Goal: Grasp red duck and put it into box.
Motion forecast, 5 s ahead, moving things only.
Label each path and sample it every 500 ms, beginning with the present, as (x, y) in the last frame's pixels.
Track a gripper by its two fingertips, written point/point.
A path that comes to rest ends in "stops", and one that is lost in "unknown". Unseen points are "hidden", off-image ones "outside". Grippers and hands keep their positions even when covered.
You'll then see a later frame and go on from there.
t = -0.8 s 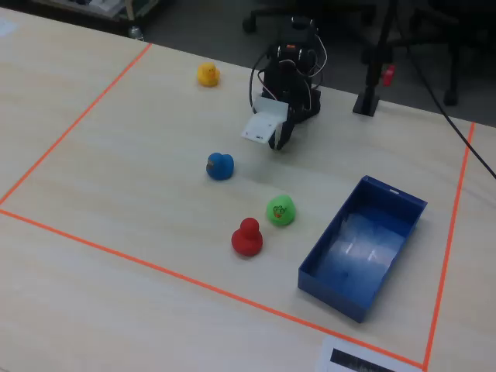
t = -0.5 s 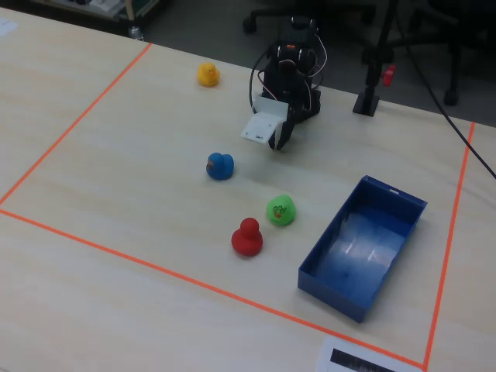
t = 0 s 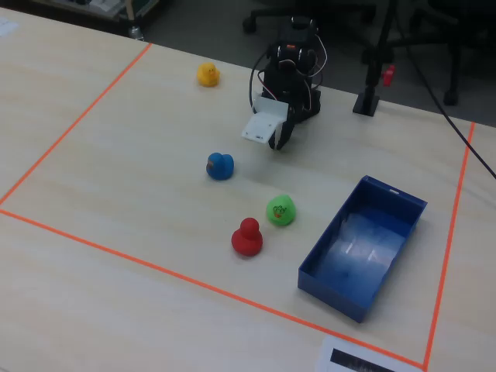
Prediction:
red duck: (247, 238) (247, 238) (247, 238) (247, 238) (247, 238) (247, 238) (247, 238) (240, 237) (233, 235) (300, 204) (363, 208)
gripper: (275, 150)/(275, 150) (275, 150)/(275, 150) (275, 150)/(275, 150) (271, 149)/(271, 149) (253, 128)/(284, 137) (234, 185)/(266, 200) (244, 218)/(276, 232) (240, 230)/(272, 244) (226, 235)/(230, 237) (279, 202)/(282, 203) (370, 209)/(376, 209)

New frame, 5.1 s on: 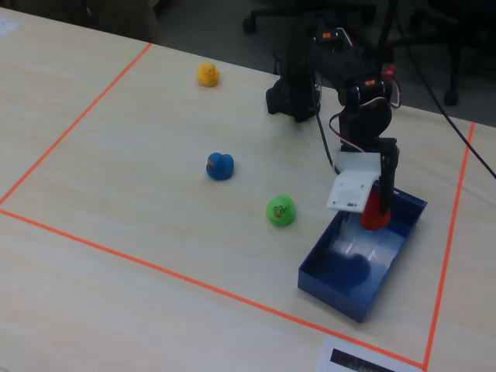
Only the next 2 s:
red duck: (375, 211) (367, 214) (359, 218) stops
gripper: (370, 214)/(378, 214) (325, 190)/(330, 191) (261, 141)/(261, 141) (271, 153)/(271, 153) (272, 149)/(272, 149)

